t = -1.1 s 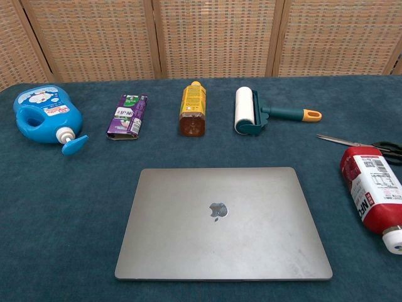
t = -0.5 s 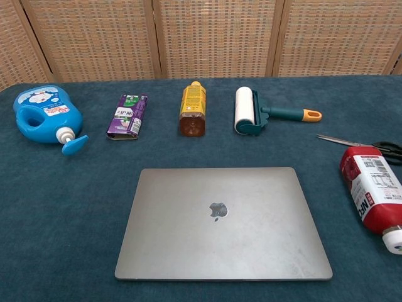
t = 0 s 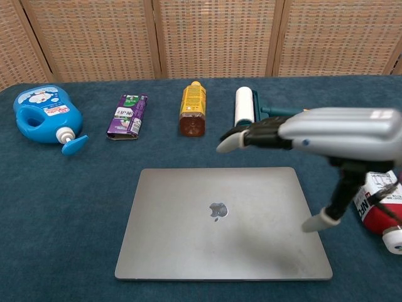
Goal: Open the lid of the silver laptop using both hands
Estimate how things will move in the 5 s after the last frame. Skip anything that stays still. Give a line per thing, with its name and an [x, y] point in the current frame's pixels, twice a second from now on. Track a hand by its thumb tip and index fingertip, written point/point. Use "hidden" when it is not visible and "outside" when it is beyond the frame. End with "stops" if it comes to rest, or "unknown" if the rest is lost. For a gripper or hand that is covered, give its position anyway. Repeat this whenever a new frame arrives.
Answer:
silver laptop: [222, 225] [222, 225] [222, 225] [221, 223] [215, 209] [221, 184] [227, 173] [227, 170] [227, 167] [227, 164] [225, 152]
left robot hand: outside outside outside outside outside outside [0, 123]/[40, 120] [28, 145]/[73, 154] [79, 169]/[122, 185] [133, 183]/[166, 200] [151, 188]/[181, 204]
right robot hand: [303, 228]/[218, 150] [237, 281]/[152, 215] [229, 285]/[150, 225] [227, 285]/[153, 230] [211, 249]/[153, 209] [228, 181]/[178, 147] [242, 145]/[200, 110] [242, 135]/[205, 98] [239, 130]/[204, 92] [236, 124]/[200, 87] [233, 100]/[200, 64]

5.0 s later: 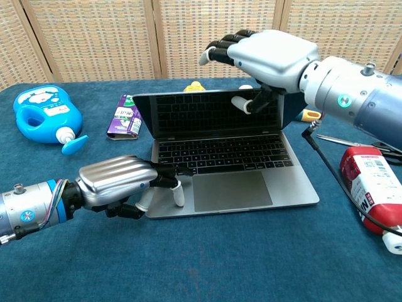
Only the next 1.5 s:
silver laptop: [225, 152] [224, 131] [224, 128] [221, 129]
left robot hand: [151, 188]/[181, 204] [153, 187]/[183, 203] [153, 186]/[183, 203] [138, 169]/[177, 182]
right robot hand: [233, 100]/[200, 64] [232, 63]/[207, 28] [237, 53]/[217, 23] [246, 38]/[226, 7]

